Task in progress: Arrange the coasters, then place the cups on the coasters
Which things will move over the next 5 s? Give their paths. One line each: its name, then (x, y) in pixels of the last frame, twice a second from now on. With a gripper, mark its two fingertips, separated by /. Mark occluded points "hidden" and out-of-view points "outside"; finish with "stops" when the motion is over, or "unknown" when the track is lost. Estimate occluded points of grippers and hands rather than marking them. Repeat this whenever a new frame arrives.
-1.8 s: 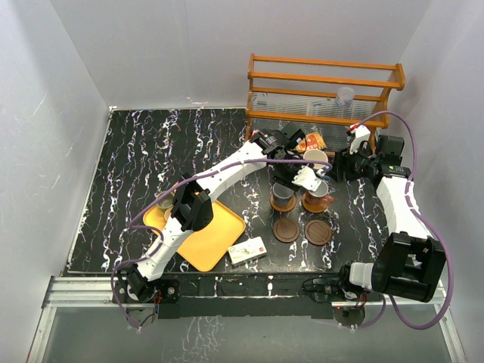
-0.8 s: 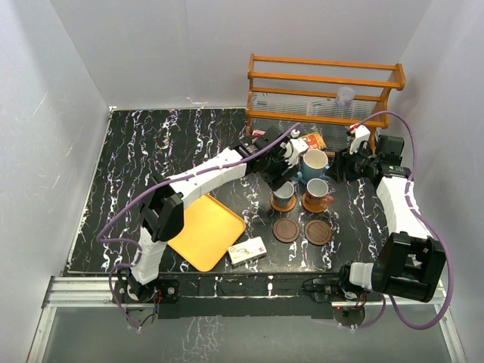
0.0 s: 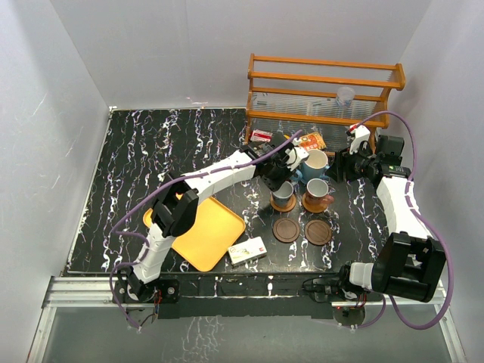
robot's left gripper: (276, 186)/(278, 188) (279, 184)/(279, 184) (290, 183)/(290, 184) (289, 184)/(289, 185) (289, 186)/(289, 186) (290, 187)/(289, 187) (289, 188)/(289, 188) (292, 183)/(291, 187) (289, 171)/(287, 181) (218, 152)/(225, 168) (154, 184)/(167, 191)
robot's right gripper: (326, 172)/(336, 168) (326, 172)/(337, 168) (326, 173)/(336, 170) (325, 173)/(335, 170) (325, 173)/(335, 169) (325, 173)/(335, 169) (325, 173)/(335, 169) (325, 173)/(335, 169) (325, 173)/(336, 169) (329, 161)/(342, 157) (327, 166)/(340, 161)

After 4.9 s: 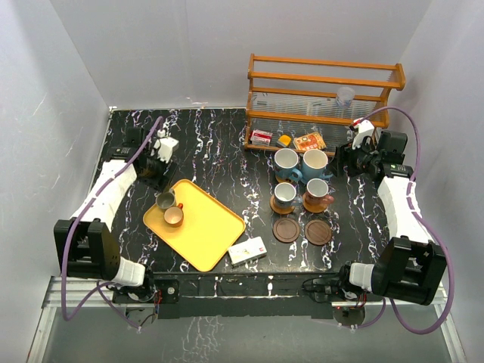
small olive-grey cup: (166, 200) (167, 199) (170, 198) (171, 171) (221, 147) (240, 161) (247, 179) (248, 187) (251, 192) (250, 194) (261, 195)
robot's left gripper: (155, 182)/(168, 189) (158, 191)/(165, 194) (165, 193)/(165, 193) (164, 168)/(164, 168) (208, 139)/(208, 139) (249, 143)/(249, 143) (249, 169)/(249, 169) (255, 183)/(255, 183) (256, 183)/(256, 183) (256, 184)/(255, 184) (256, 177)/(253, 186)
robot's right gripper: (327, 166)/(340, 161) (326, 168)/(338, 164) (326, 168)/(338, 164) (326, 140)/(339, 134) (289, 129)/(301, 121) (269, 134)/(281, 126) (269, 176)/(275, 160) (264, 188)/(265, 173) (262, 193)/(262, 183) (260, 188)/(260, 186) (269, 189)/(269, 188)

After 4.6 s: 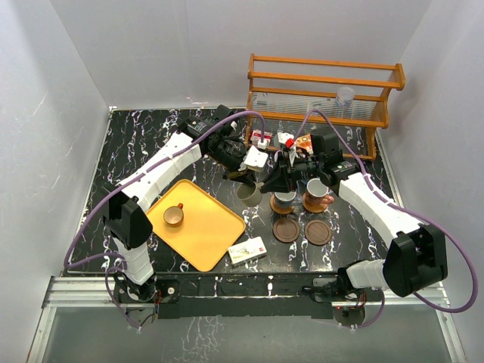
small olive-grey cup: (250, 194) (266, 196) (299, 213) (311, 224) (311, 224) (313, 224) (316, 224) (319, 228) stops
robot's left gripper: (255, 184)/(255, 184) (255, 173)/(251, 185) (248, 167)/(245, 188) (246, 167)/(243, 188) (246, 166)/(243, 187) (245, 167)/(243, 188) (245, 167)/(243, 188) (245, 167)/(242, 188) (244, 169)/(241, 190) (224, 163)/(228, 184) (162, 184)/(177, 194)
robot's right gripper: (260, 187)/(260, 186) (278, 191)/(278, 190) (307, 209)/(308, 208) (316, 219)/(316, 218) (317, 221)/(317, 220) (321, 220)/(321, 219) (328, 220)/(329, 218) (331, 234)/(333, 230) (330, 239)/(333, 232) (327, 220)/(333, 208) (315, 185)/(324, 176)

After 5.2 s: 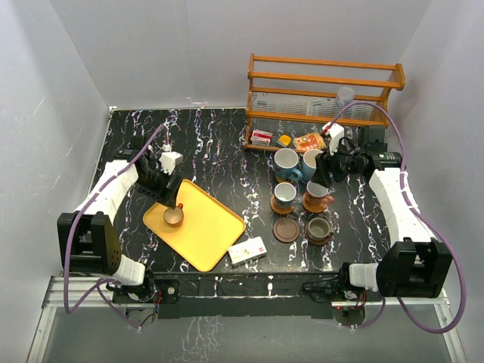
small orange cup: (174, 216) (174, 216) (174, 216) (178, 212) (200, 199) (243, 198) (270, 212) (281, 220) (284, 224) stops
robot's left gripper: (160, 199)/(174, 207) (163, 212)/(171, 215) (167, 213)/(170, 215) (172, 213)/(172, 213) (199, 187)/(199, 187) (249, 193)/(249, 193) (275, 209)/(275, 210) (288, 213)/(287, 213) (289, 217)/(289, 218) (289, 218)/(289, 218) (289, 222)/(289, 222)
robot's right gripper: (311, 178)/(321, 170) (307, 178)/(316, 171) (307, 179)/(316, 172) (307, 179)/(316, 172) (310, 178)/(319, 172) (319, 174)/(331, 169) (326, 171)/(339, 166) stops

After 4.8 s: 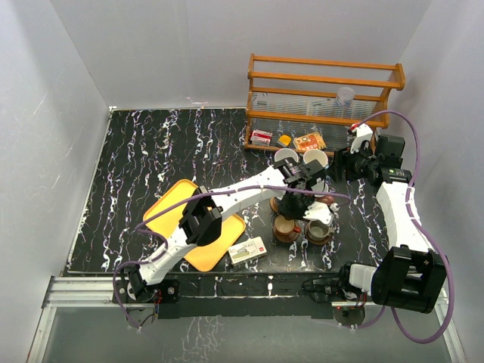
robot's left gripper: (289, 219)/(289, 219) (289, 222)/(289, 222) (292, 219)/(290, 223) (295, 216)/(291, 224) (290, 190)/(284, 208) (242, 158)/(247, 183) (187, 126)/(208, 143) (148, 128)/(174, 134) (132, 134)/(159, 137) (128, 134)/(156, 137) (129, 140)/(157, 143)
robot's right gripper: (327, 171)/(340, 167) (327, 171)/(340, 166) (326, 171)/(340, 166) (326, 171)/(340, 166) (329, 165)/(344, 160) (331, 155)/(351, 149) (334, 145)/(359, 140) (338, 136)/(364, 134) (338, 131)/(364, 130) (340, 127)/(369, 125) (352, 134)/(381, 132)

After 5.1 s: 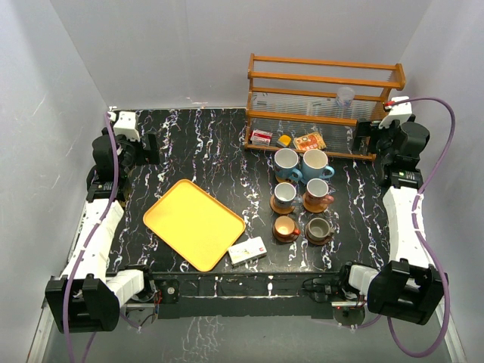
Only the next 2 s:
robot's right gripper: (353, 132)/(382, 130) (349, 136)/(377, 133) (348, 136)/(376, 132) stops

